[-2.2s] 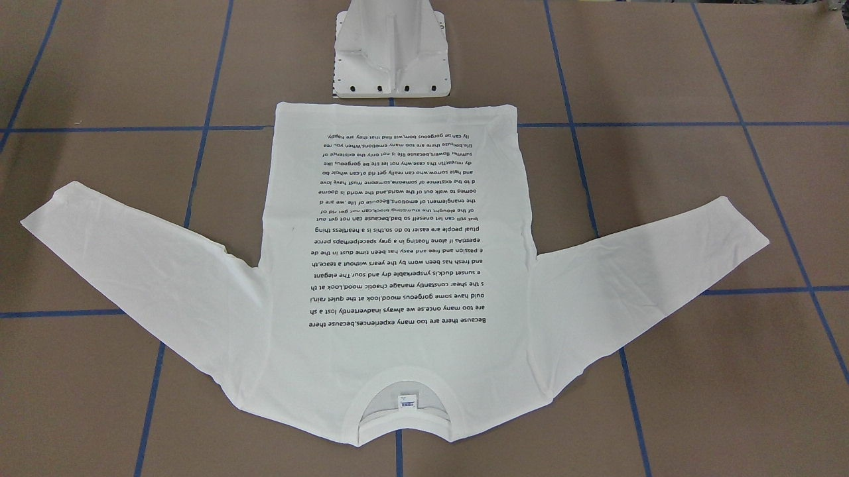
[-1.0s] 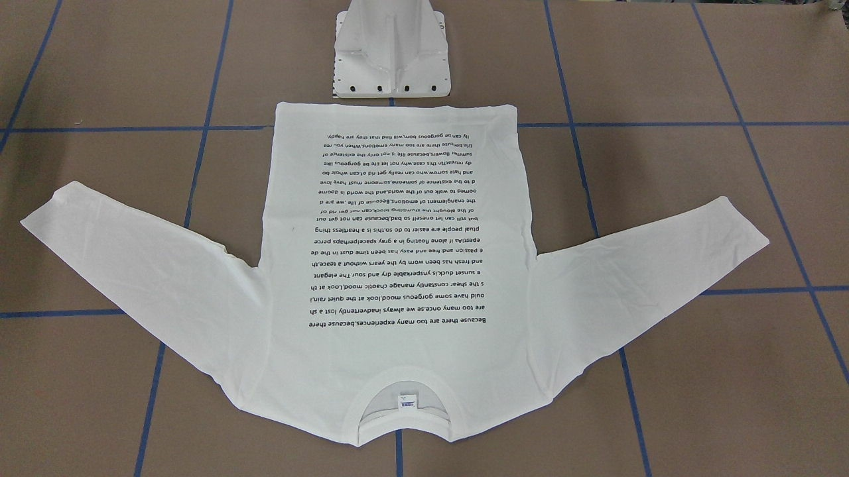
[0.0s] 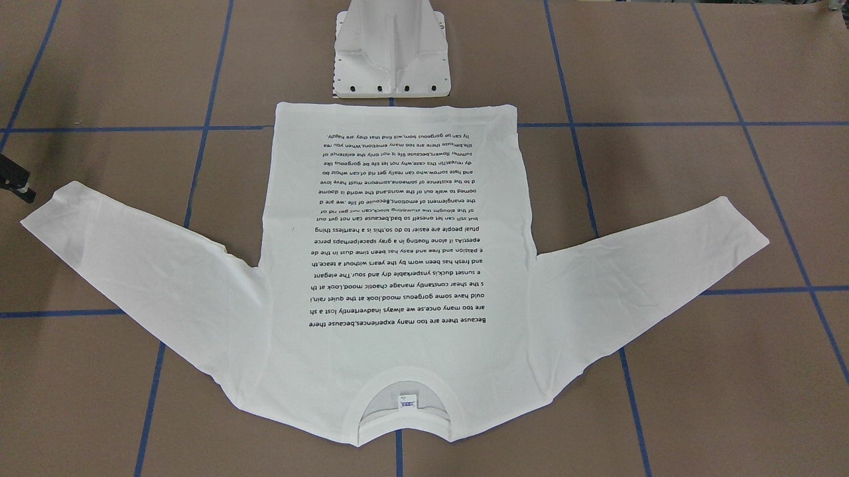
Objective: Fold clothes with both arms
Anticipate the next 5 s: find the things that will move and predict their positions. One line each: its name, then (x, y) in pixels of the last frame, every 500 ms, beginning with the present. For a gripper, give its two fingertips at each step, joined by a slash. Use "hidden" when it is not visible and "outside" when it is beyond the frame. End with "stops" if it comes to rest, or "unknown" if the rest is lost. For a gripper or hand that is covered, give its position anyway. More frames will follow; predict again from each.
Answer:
white long-sleeve printed shirt: (393, 270) (393, 270) (393, 270) (393, 270) (393, 270) (393, 270) (397, 271) (406, 272) (420, 273) (429, 271) (432, 270)
robot's right gripper: (30, 200)/outside (55, 211)/(7, 216) (65, 211)/(19, 215) (61, 210)/(23, 213) (62, 210)/(39, 213) (60, 203)/(59, 203) (79, 201)/(78, 201) (168, 216)/(167, 216) (299, 242)/(297, 242) (430, 248)/(429, 249) (486, 223)/(485, 224)

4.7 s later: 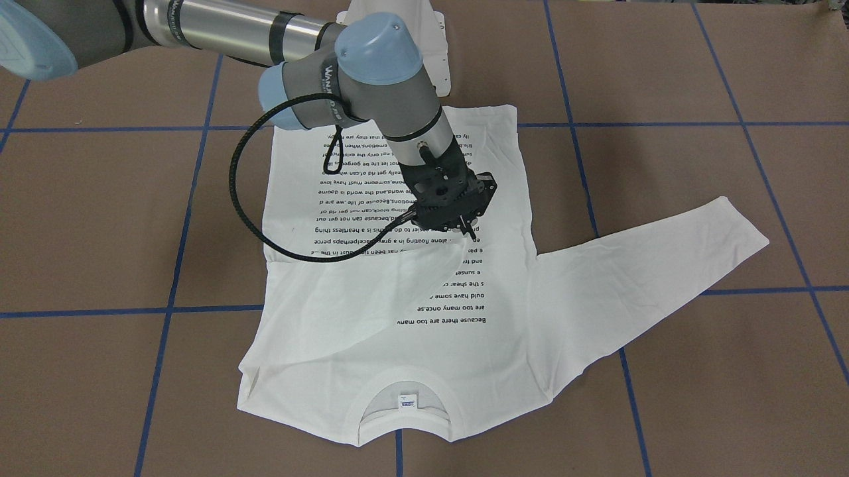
robot's left gripper: outside outside outside outside outside outside outside outside (820, 201)/(777, 201) (781, 210)/(740, 214) (779, 224)/(739, 230)
robot's right gripper: (470, 237)/(469, 238) (491, 214)/(490, 214) (490, 202)/(490, 202) (491, 198)/(490, 198) (490, 219)/(489, 219) (494, 225)/(493, 225) (517, 217)/(488, 229) (494, 214)/(445, 225) (378, 204)/(323, 209) (281, 183)/(222, 189) (248, 181)/(190, 187)

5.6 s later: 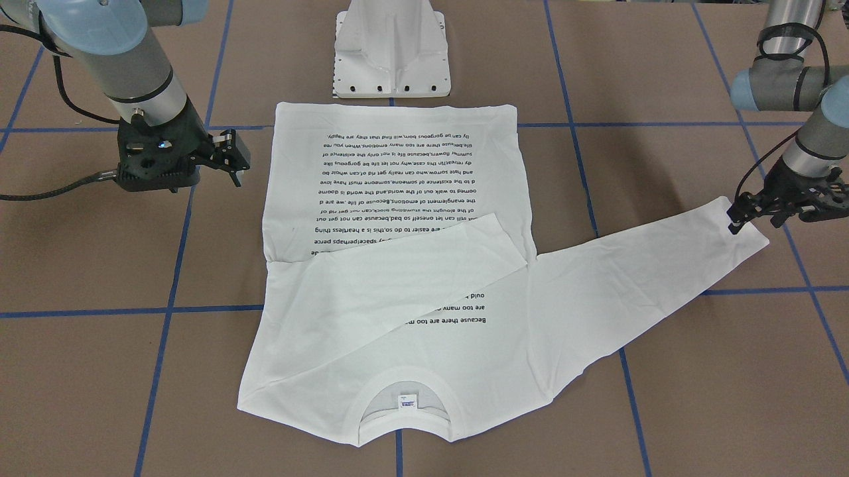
robot's left gripper: (772, 226)/(732, 232) (765, 226)/(728, 231) (762, 226)/(730, 231) (757, 227)/(732, 230) (756, 227)/(732, 230) (757, 226)/(734, 230) (757, 226)/(735, 229) (750, 228)/(741, 229) (746, 229)/(745, 229) (722, 221)/(721, 221) (673, 238)/(672, 239)
robot's right gripper: (237, 183)/(179, 189) (238, 181)/(180, 187) (240, 179)/(181, 186) (242, 179)/(184, 185) (241, 180)/(183, 186) (242, 181)/(183, 187) (242, 181)/(184, 187) (242, 181)/(183, 187) (241, 181)/(183, 187) (235, 182)/(176, 187) (217, 185)/(158, 189)

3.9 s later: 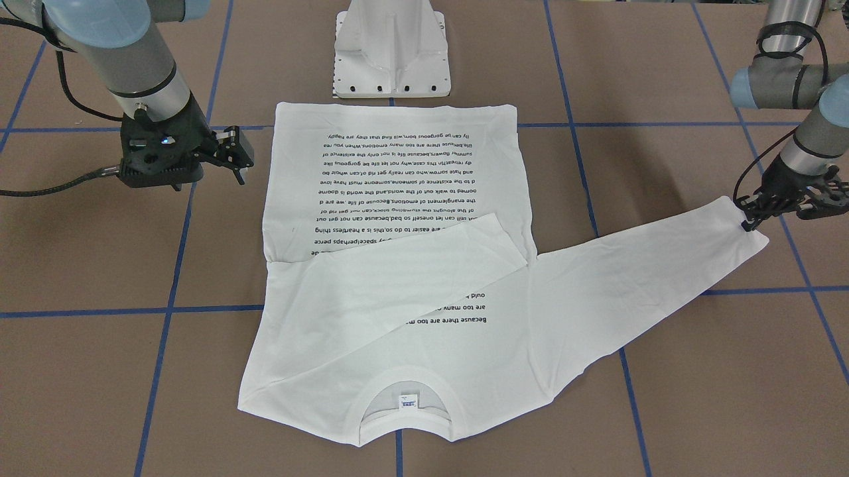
white long-sleeve printed shirt: (432, 270) (428, 271) (423, 271) (417, 271) (410, 271) (403, 271) stops
robot's left gripper: (746, 229)/(745, 229) (729, 222)/(728, 222) (687, 232)/(686, 232) (589, 250)/(588, 250) (469, 245)/(468, 245) (389, 235)/(387, 235) (342, 215)/(341, 215) (325, 194)/(324, 194) (320, 184)/(319, 184) (312, 185)/(311, 185) (305, 195)/(303, 195)
robot's right gripper: (241, 181)/(183, 187) (238, 181)/(179, 187) (221, 185)/(162, 189) (207, 187)/(147, 189) (204, 189)/(145, 191) (200, 192)/(142, 193) (197, 195)/(139, 196) (195, 196)/(137, 196) (181, 198)/(123, 199) (140, 211)/(79, 213) (133, 214)/(72, 216)

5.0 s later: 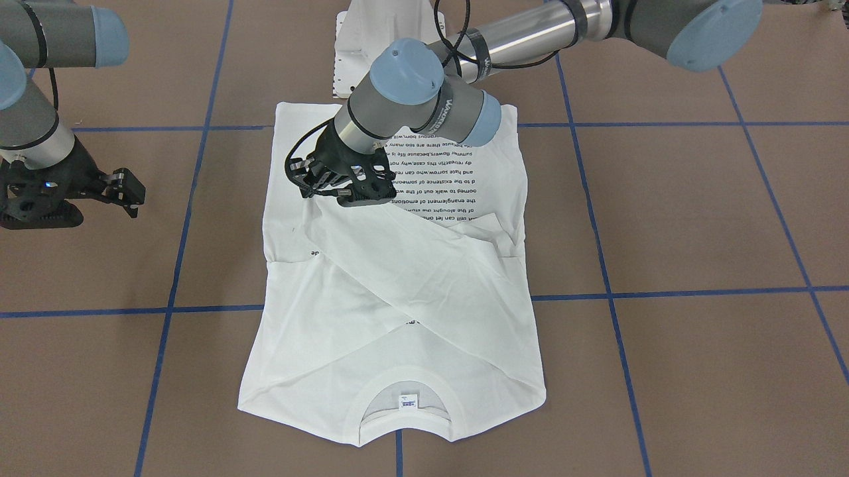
robot's left gripper: (305, 195)/(304, 195) (299, 206)/(298, 206) (300, 214)/(298, 214) (319, 212)/(283, 211) (364, 207)/(322, 205) (449, 180)/(408, 172) (493, 154)/(451, 147) stops
robot's right gripper: (133, 213)/(72, 216) (130, 216)/(69, 217) (130, 216)/(69, 218) (131, 216)/(70, 218) (148, 203)/(88, 204) (222, 175)/(171, 177) (275, 142)/(230, 142) (291, 117)/(250, 117) (294, 113)/(259, 112) (300, 109)/(274, 108) (299, 109)/(282, 108)

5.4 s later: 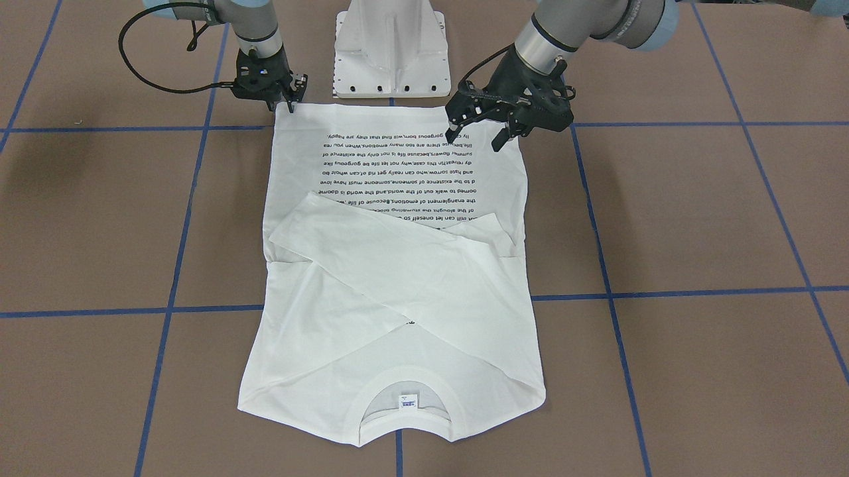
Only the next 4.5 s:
robot's left gripper: (491, 150)/(449, 141) (491, 150)/(448, 141) (491, 151)/(449, 142) (504, 146)/(464, 141) (513, 113)/(478, 115) (519, 108)/(485, 113) (518, 107)/(489, 113) (518, 109)/(492, 114) (518, 110)/(496, 115) (513, 112)/(499, 115)

